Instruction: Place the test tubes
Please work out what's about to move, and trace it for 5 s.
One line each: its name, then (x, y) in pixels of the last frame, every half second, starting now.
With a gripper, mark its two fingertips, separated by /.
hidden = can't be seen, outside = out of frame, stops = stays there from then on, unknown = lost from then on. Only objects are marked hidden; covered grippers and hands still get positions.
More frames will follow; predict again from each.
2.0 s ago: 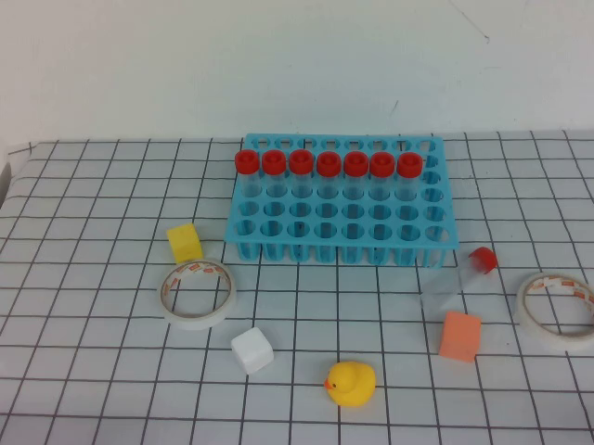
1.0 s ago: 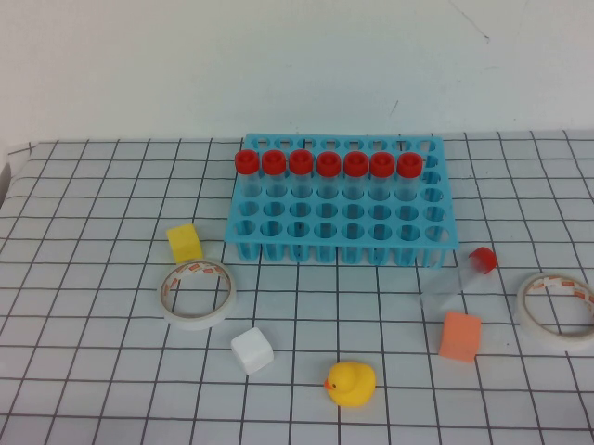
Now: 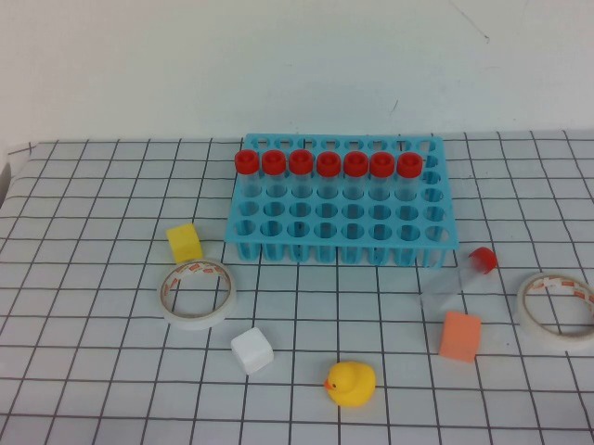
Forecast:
right gripper: outside outside outside outside outside outside (464, 239)/(465, 284) (457, 248)/(466, 285) (444, 263)/(469, 287) (432, 277)/(471, 288) (432, 292)/(474, 299)

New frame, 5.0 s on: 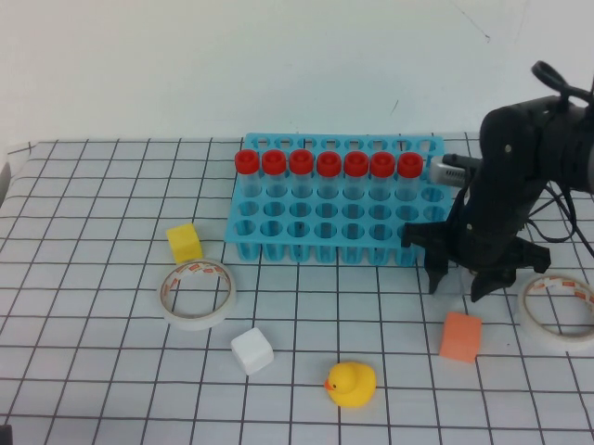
clear test tube with red cap: (459, 280) (485, 287) (489, 289) (492, 293) (497, 301) (510, 276) (453, 240) (395, 204) (295, 237) (232, 275) (214, 284)
left gripper: outside outside outside outside outside outside outside outside (48, 239)/(69, 248) (72, 238)/(103, 252) (111, 235)/(161, 258)
right gripper: (432, 292)/(474, 299) (464, 300)/(508, 300) (469, 301)/(512, 299) (471, 314)/(512, 311) (480, 315)/(510, 310) (494, 287)/(523, 281) (447, 245)/(450, 252) (399, 202)/(377, 223) (307, 228)/(273, 258) (247, 263)/(213, 298) (228, 273)/(196, 313)

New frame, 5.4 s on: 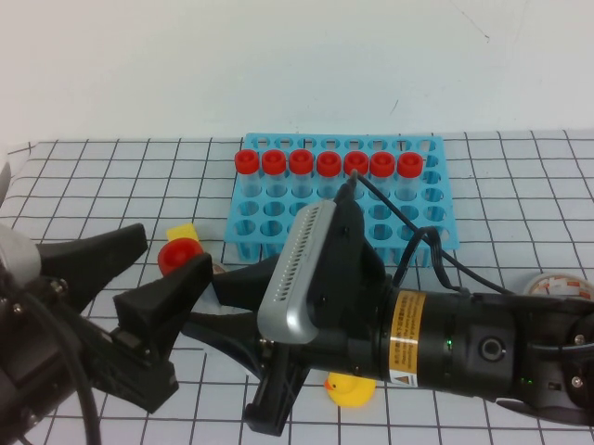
clear test tube with red cap: (200, 292) (198, 296) (192, 279) (200, 190) (329, 167) (458, 144) (457, 139) (437, 154) (437, 159) stops
left gripper: (142, 234)/(207, 263) (159, 248)/(201, 270) (150, 228)/(194, 249) (149, 139)/(200, 165) (297, 120)/(339, 145) (444, 100)/(477, 124) (449, 105)/(478, 123) (428, 121)/(455, 139) (430, 126)/(457, 144) stops
right gripper: (213, 282)/(183, 324) (210, 287)/(180, 328) (219, 266)/(187, 333) (408, 168)/(390, 197) outside outside outside outside outside outside outside

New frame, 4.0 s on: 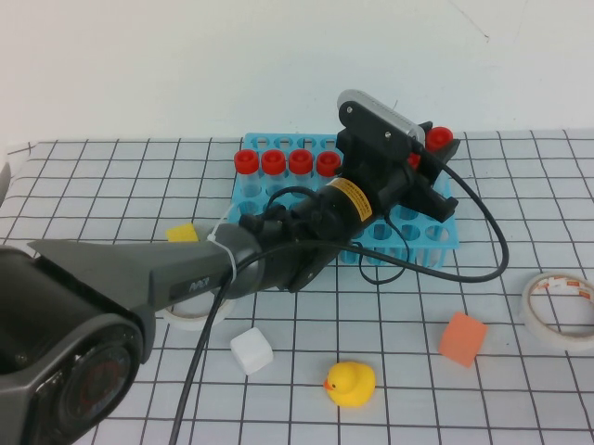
clear test tube with red cap: (437, 159) (436, 159) (436, 160) (435, 161) (435, 162) (431, 165) (426, 171) (418, 159) (416, 162) (418, 166) (427, 168)
blue test tube rack: (342, 199) (342, 199) (342, 199) (342, 199) (342, 199) (342, 199) (342, 199) (333, 195) (330, 194) (332, 195) (337, 198)
left gripper: (430, 126)/(457, 144) (429, 128)/(456, 145) (428, 130)/(455, 146) (427, 132)/(454, 148) (426, 134)/(453, 150) (421, 140)/(448, 157) (416, 148)/(442, 165) (407, 136)/(435, 150) (403, 139)/(432, 152) (405, 144)/(433, 160) (416, 146)/(444, 165)

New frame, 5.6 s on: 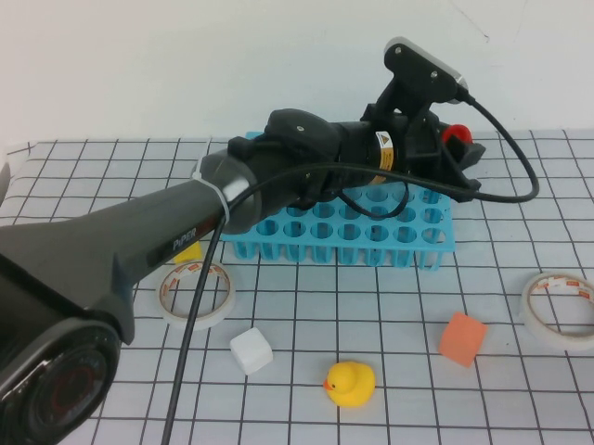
clear test tube with red cap: (460, 157) (453, 72) hidden (418, 0) hidden hidden (404, 136) (409, 172) (410, 181) (439, 171) (436, 174)
left gripper: (446, 131)/(483, 149) (434, 44)/(471, 65) outside outside outside (338, 19)/(358, 48) (370, 46)/(392, 80) (412, 111)/(427, 148) (414, 125)/(427, 161) (449, 125)/(458, 159) (446, 133)/(449, 164)

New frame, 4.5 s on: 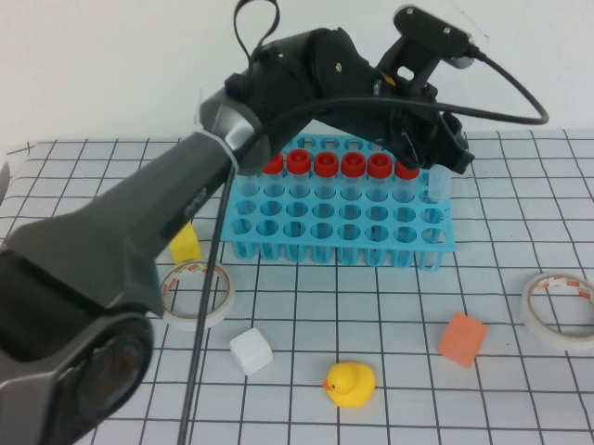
clear test tube with red cap: (439, 171) (436, 174) (432, 177) (429, 181) stops
left gripper: (449, 125)/(458, 159) (446, 133)/(449, 164) (443, 141)/(440, 169) (440, 148)/(431, 174) (440, 148)/(431, 174) (453, 151)/(415, 179) (390, 65)/(353, 91) outside outside outside (49, 307)/(64, 319)

